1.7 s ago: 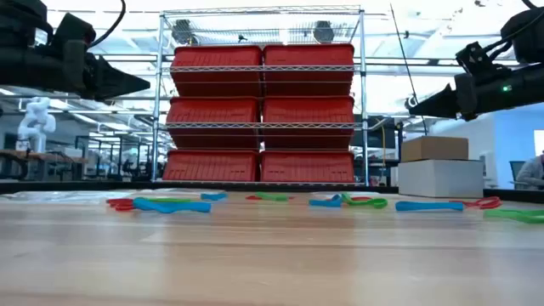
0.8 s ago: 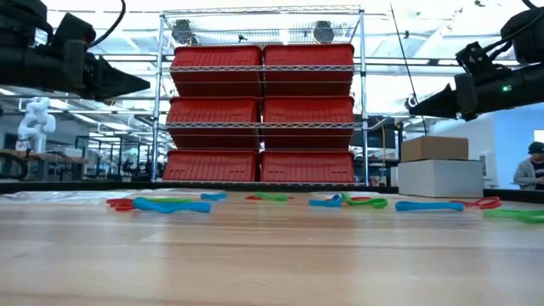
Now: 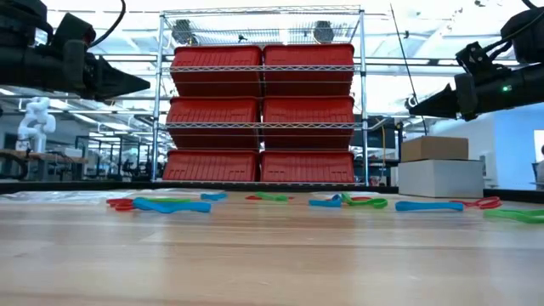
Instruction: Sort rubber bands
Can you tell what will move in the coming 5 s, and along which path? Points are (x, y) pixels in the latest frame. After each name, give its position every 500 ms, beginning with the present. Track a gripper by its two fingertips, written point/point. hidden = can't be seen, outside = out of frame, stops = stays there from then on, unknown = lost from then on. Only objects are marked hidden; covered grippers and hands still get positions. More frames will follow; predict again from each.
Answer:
clear plastic zip bag: (162, 193) (162, 193) (162, 193) (162, 193) (162, 193) (162, 193) (185, 186) (218, 166) (237, 156) (243, 152) (263, 138)
robot's left gripper: (150, 89)/(150, 89) (153, 72)/(153, 72) (163, 134)/(163, 134) (169, 172)/(168, 176) (169, 190)/(166, 199) (169, 206)/(169, 208) (197, 171)/(197, 171) (218, 143)/(218, 143) (230, 130)/(230, 130) (235, 125)/(235, 125) (252, 102)/(252, 102)
robot's right gripper: (408, 112)/(408, 112) (408, 112)/(408, 112) (408, 112)/(408, 112) (408, 112)/(408, 112) (408, 113)/(408, 113) (408, 112)/(408, 112) (408, 113)/(408, 113) (408, 112)/(408, 112) (407, 101)/(407, 101) (402, 76)/(402, 76) (362, 63)/(362, 63)

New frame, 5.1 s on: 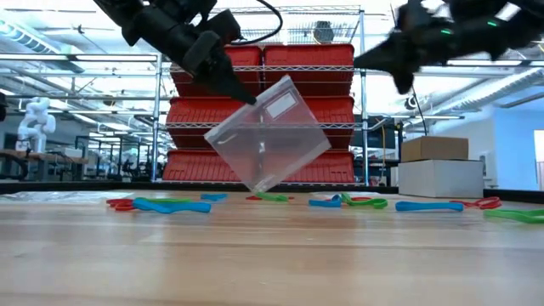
clear plastic zip bag: (267, 135) (266, 137) (267, 138) (266, 138) (273, 110) (279, 82) (276, 64) (275, 59) (274, 56) stops
robot's left gripper: (253, 100)/(253, 100) (251, 102)/(251, 102) (252, 102)/(252, 102) (253, 100)/(253, 100) (245, 59)/(246, 56) (230, 34)/(229, 27) (223, 42)/(220, 34) (223, 43)/(220, 37) (224, 36)/(223, 30) (231, 31)/(230, 26) (232, 26)/(231, 20)
robot's right gripper: (345, 65)/(345, 66) (288, 69)/(291, 78) (271, 85)/(272, 88) (274, 89)/(274, 89) (279, 73)/(279, 73) (295, 27)/(295, 27) (294, 12)/(294, 12) (294, 8)/(294, 8) (294, 6)/(294, 6) (293, 2)/(293, 2) (293, 1)/(293, 1)

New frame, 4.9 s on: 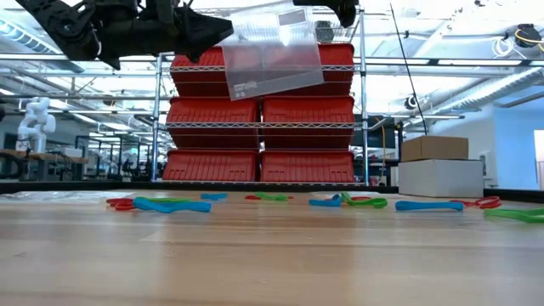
clear plastic zip bag: (273, 50) (269, 71) (264, 93) (260, 114) (255, 127) (254, 129) stops
robot's left gripper: (233, 28)/(231, 22) (232, 24)/(232, 23) (233, 51)/(233, 51) (229, 77)/(229, 77) (226, 87)/(226, 87) stops
robot's right gripper: (293, 1)/(293, 1) (293, 2)/(293, 2) (294, 7)/(295, 11) (250, 43)/(252, 47) (225, 70)/(229, 75) (224, 66)/(225, 69) (221, 71)/(225, 77) (225, 79)/(225, 80) (253, 90)/(254, 91) (288, 102)/(288, 103) (304, 109)/(304, 110)

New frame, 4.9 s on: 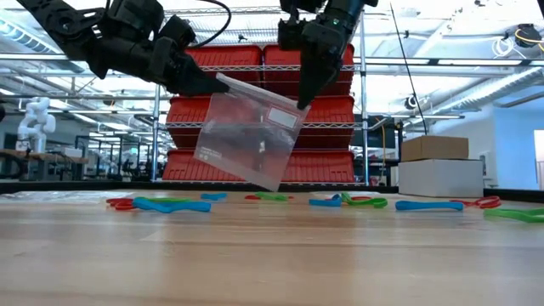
clear plastic zip bag: (252, 132) (252, 132) (252, 132) (251, 132) (247, 133) (244, 133) (244, 133) (249, 135) (246, 135) (242, 136) (239, 136)
robot's right gripper: (302, 109)/(303, 109) (306, 97)/(307, 99) (259, 81)/(260, 81) (256, 85)/(256, 85) (256, 96)/(256, 96) (258, 99)/(258, 99) (255, 96)/(255, 96) (250, 97)/(250, 97) (244, 111)/(247, 114) (235, 102)/(235, 103) (238, 114)/(238, 114)

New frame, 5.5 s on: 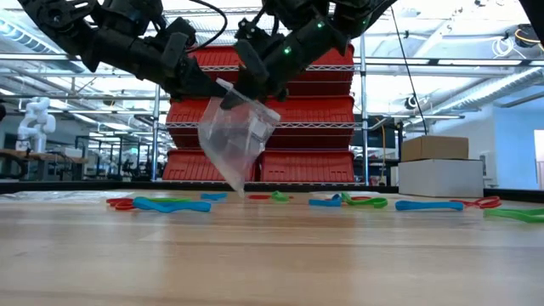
clear plastic zip bag: (236, 136) (230, 129) (230, 126) (223, 121) (226, 122) (237, 126) (245, 130) (243, 132) stops
green rubber band: (280, 196) (280, 196) (280, 196) (280, 196) (280, 196) (280, 196) (280, 196) (279, 196) (272, 169) (263, 137) (264, 72)
robot's left gripper: (227, 94)/(227, 94) (227, 94)/(227, 94) (229, 86)/(229, 86) (231, 81)/(231, 81) (229, 85)/(229, 85) (228, 88)/(228, 88) (228, 89)/(228, 89) (227, 91)/(227, 91) stops
robot's right gripper: (222, 106)/(223, 106) (228, 113)/(236, 117) (228, 114)/(228, 114) (218, 100)/(226, 107) (235, 86)/(243, 95) (268, 58)/(273, 69) (281, 128)/(289, 140) (264, 188)/(280, 192) (277, 198)/(279, 198) (263, 116)/(263, 116) (264, 65)/(264, 65)

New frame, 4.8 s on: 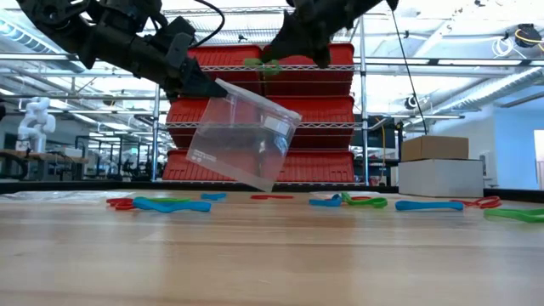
green rubber band: (262, 65) (266, 81) (269, 83) (272, 86) (270, 85) (265, 88) (260, 94) (256, 114) (252, 134) (249, 146) (249, 147)
robot's right gripper: (262, 59)/(262, 59) (264, 67)/(264, 67) (268, 73)/(268, 73) (273, 76)/(273, 76) (271, 74)/(271, 74) (264, 87)/(264, 87) (260, 94)/(260, 94) (248, 99)/(250, 102) (263, 82)/(265, 89) (358, 92)/(354, 102) (367, 159)/(367, 166)

